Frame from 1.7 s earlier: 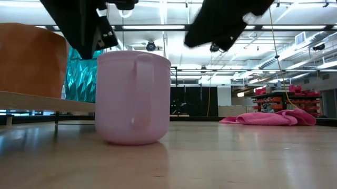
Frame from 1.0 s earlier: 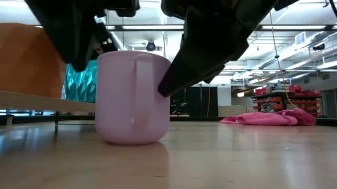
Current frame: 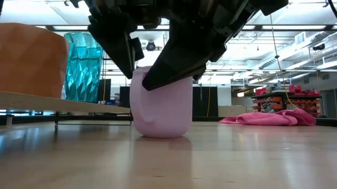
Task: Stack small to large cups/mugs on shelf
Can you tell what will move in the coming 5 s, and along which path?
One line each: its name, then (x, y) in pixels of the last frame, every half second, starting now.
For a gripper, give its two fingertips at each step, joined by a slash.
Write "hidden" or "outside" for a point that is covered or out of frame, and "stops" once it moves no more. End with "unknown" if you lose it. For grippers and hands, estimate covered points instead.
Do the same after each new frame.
pink mug: (161, 102) (168, 102) (174, 102) stops
robot's left gripper: (130, 76)/(127, 72) (140, 77)/(138, 74) (144, 74)/(143, 72) (143, 79)/(141, 76) (144, 91)/(144, 89) (138, 75)/(138, 72) (137, 78)/(139, 74) (138, 74)/(139, 70) (140, 44)/(141, 39) stops
robot's right gripper: (146, 87)/(146, 88) (144, 87)/(145, 87) (179, 59)/(179, 60) (191, 70)/(191, 71) (217, 72)/(217, 72) (225, 80)/(225, 80) (211, 87)/(212, 87) (204, 70)/(206, 71) (186, 62)/(189, 67) (189, 69)/(191, 73) (189, 70)/(191, 74)

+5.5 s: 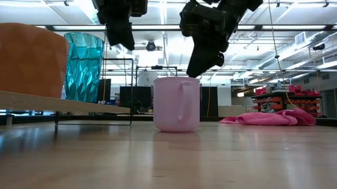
pink mug: (176, 104) (176, 104) (180, 103) (191, 103) (200, 101) (238, 70) (238, 77) (227, 94) (223, 100) (220, 103) (219, 103)
robot's left gripper: (133, 49)/(132, 45) (134, 52)/(134, 48) (133, 50)/(133, 47) (134, 49)/(134, 46) (134, 49)/(134, 46) (129, 45)/(128, 42) (128, 41)/(127, 40) (129, 45)/(128, 43) stops
robot's right gripper: (188, 74)/(190, 78) (188, 78)/(190, 82) (187, 87)/(190, 90) (187, 95)/(189, 97) (191, 96)/(191, 96) (211, 62)/(211, 62) (207, 80)/(207, 80) (208, 92)/(208, 92) (205, 91)/(205, 91) (203, 91)/(203, 92) (209, 51)/(209, 55)

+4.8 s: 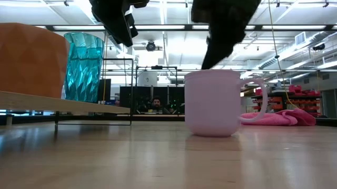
pink mug: (219, 103) (219, 103) (219, 103) (214, 103) (195, 104) (200, 104) (205, 105) stops
robot's left gripper: (129, 44)/(128, 42) (127, 43)/(126, 41) (125, 34)/(124, 32) (131, 42)/(130, 40) (153, 65)/(153, 64) (160, 98)/(160, 97) (175, 93)/(175, 93) (184, 88)/(184, 88) (182, 86)/(182, 85) (172, 79)/(173, 79) (175, 61)/(175, 60)
robot's right gripper: (204, 71)/(203, 73) (250, 39)/(249, 41) (278, 95)/(278, 95) (245, 93)/(245, 93) (211, 86)/(211, 86) (210, 85)/(210, 85) (204, 80)/(204, 80) (197, 83)/(197, 83) (198, 66)/(198, 67) (206, 64)/(206, 64) (203, 76)/(203, 76)

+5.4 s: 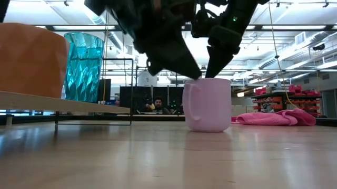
pink mug: (207, 105) (206, 105) (205, 105) (204, 106) (204, 106) (204, 106) (204, 106) (204, 106) (204, 106) (202, 105) (198, 105)
robot's left gripper: (195, 75)/(195, 74) (194, 97)/(194, 97) (187, 104)/(187, 103) (186, 104)/(187, 104) (195, 68)/(195, 68) (178, 64)/(178, 64) (179, 69)/(181, 63) (184, 76)/(186, 72) (187, 77)/(190, 72) (190, 90)/(193, 86) (194, 85)/(196, 81)
robot's right gripper: (206, 82)/(206, 82) (206, 82)/(207, 82) (211, 81)/(211, 82) (215, 79)/(215, 79) (215, 75)/(215, 75) (236, 75)/(236, 76) (249, 68)/(249, 69) (248, 67)/(247, 67) (244, 67)/(244, 67) (250, 73)/(249, 73) (252, 72)/(252, 73)

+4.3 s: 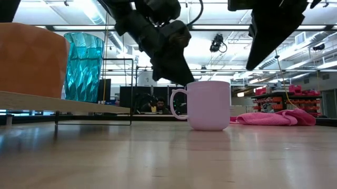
pink mug: (204, 106) (199, 105) (196, 104) (191, 100) (184, 89) (156, 48) (116, 1) hidden hidden hidden hidden
robot's left gripper: (189, 84)/(191, 80) (195, 89)/(199, 85) (185, 92)/(187, 90) (184, 97)/(185, 95) (188, 89)/(188, 88) (168, 50)/(168, 49) outside outside outside outside outside
robot's right gripper: (249, 70)/(248, 70) (251, 73)/(251, 74) (251, 72)/(251, 73) (251, 72)/(251, 73) (251, 72)/(251, 72) (267, 76)/(267, 76) (269, 73)/(268, 73) (269, 73)/(268, 73) (266, 70)/(266, 70) (262, 65)/(262, 65) (252, 60)/(252, 61)

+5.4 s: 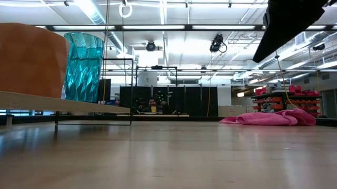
robot's right gripper: (255, 62)/(255, 62) (271, 61)/(270, 61) (287, 56)/(286, 56) (289, 56)/(288, 56) (289, 56)/(288, 56) (292, 55)/(291, 55) (292, 55)/(292, 55) (292, 55)/(292, 55) (293, 55)/(293, 55) stops

